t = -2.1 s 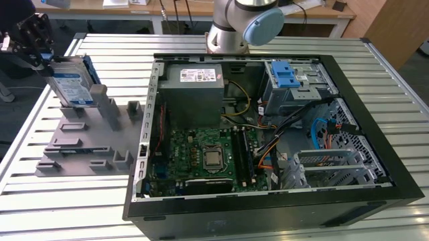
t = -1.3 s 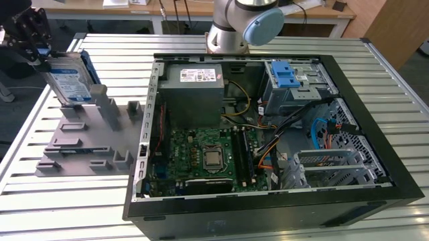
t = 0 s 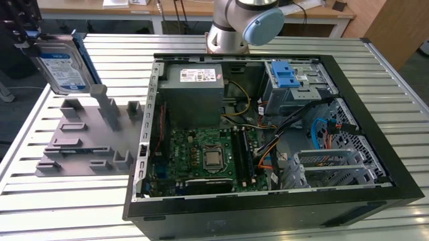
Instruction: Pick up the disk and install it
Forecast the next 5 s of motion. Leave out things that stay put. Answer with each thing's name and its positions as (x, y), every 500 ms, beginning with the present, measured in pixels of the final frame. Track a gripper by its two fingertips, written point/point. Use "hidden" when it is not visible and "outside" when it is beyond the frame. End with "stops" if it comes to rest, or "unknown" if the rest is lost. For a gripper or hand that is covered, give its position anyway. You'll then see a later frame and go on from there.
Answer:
hard disk in blue caddy: (66, 65) (63, 61) (60, 56) (57, 50) (53, 43) (50, 37) (46, 31) (42, 24) (38, 17) (35, 20) (32, 23)
gripper: (43, 51)/(37, 59) (40, 45)/(34, 53) (37, 39)/(30, 47) (32, 33)/(25, 40) (28, 26)/(21, 34) (24, 19)/(16, 27) (19, 11)/(11, 19) (13, 3)/(5, 10) outside/(0, 3) outside (2, 2)/outside

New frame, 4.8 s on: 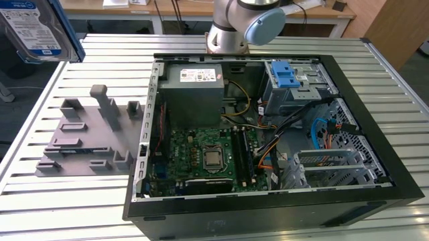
hard disk in blue caddy: (33, 21) (32, 25) (31, 28) (30, 31) (33, 31) (37, 31) (42, 31) (51, 31) (64, 31) (76, 31) (90, 32)
gripper: (4, 0)/outside outside outside outside (3, 9)/outside (7, 9)/outside (14, 9)/(4, 18) (22, 9)/(13, 18) (35, 10)/(27, 18) (49, 10)/(41, 18) (63, 10)/(56, 18)

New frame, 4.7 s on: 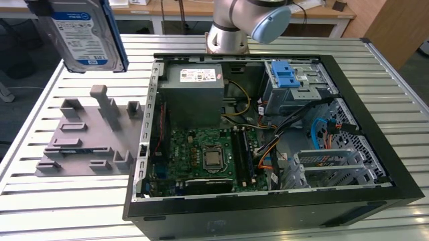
hard disk in blue caddy: (82, 31) (95, 32) (109, 32) (123, 32) (129, 34) (134, 37) (140, 40) (147, 43) (154, 46) (161, 50) (167, 53)
gripper: (54, 10)/(47, 18) (69, 10)/(62, 18) (83, 10)/(78, 19) (98, 11)/(93, 19) (111, 11)/(107, 19) (113, 14)/(109, 23) (112, 19)/(107, 28) (111, 24)/(107, 33) (117, 27)/(112, 37) (129, 29)/(125, 39) (144, 30)/(140, 40)

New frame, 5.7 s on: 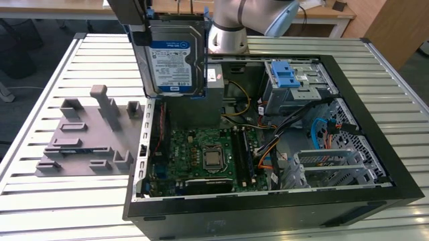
hard disk in blue caddy: (173, 59) (180, 62) (192, 63) (203, 64) (210, 65) (219, 66) (230, 67) (240, 68) (250, 71) (253, 74) (255, 79)
gripper: (148, 36)/(145, 46) (156, 39)/(153, 49) (170, 39)/(169, 50) (179, 41)/(178, 51) (184, 43)/(183, 53) (194, 44)/(194, 54) (206, 44)/(206, 55) (217, 45)/(218, 56) (226, 47)/(227, 58) (229, 50)/(230, 61) (230, 57)/(232, 69)

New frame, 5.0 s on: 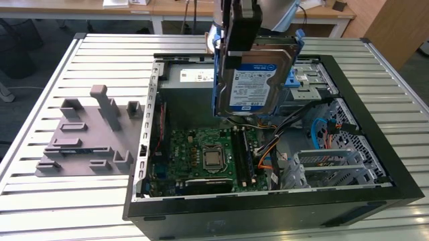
hard disk in blue caddy: (255, 79) (257, 90) (264, 98) (277, 102) (282, 110) (288, 115) (297, 118) (306, 120) (315, 123) (323, 124) (331, 124)
gripper: (230, 57)/(232, 69) (232, 67)/(234, 80) (236, 75)/(239, 88) (250, 77)/(253, 91) (256, 83)/(259, 98) (261, 91)/(265, 107) (273, 94)/(278, 110) (286, 95)/(292, 111) (291, 100)/(297, 116) (299, 102)/(305, 118) (308, 102)/(315, 118)

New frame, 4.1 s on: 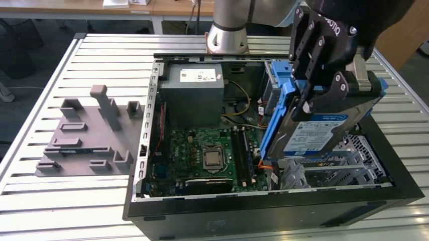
hard disk in blue caddy: (316, 123) (324, 124) (332, 124) (341, 125) (349, 125) (354, 125) (358, 125) (360, 126) (360, 127) stops
gripper: (292, 101)/(298, 117) (301, 102)/(307, 118) (310, 102)/(317, 118) (319, 102)/(326, 118) (327, 102)/(335, 118) (334, 103)/(343, 119) (339, 104)/(348, 119) (342, 105)/(351, 120) (342, 106)/(351, 122) stops

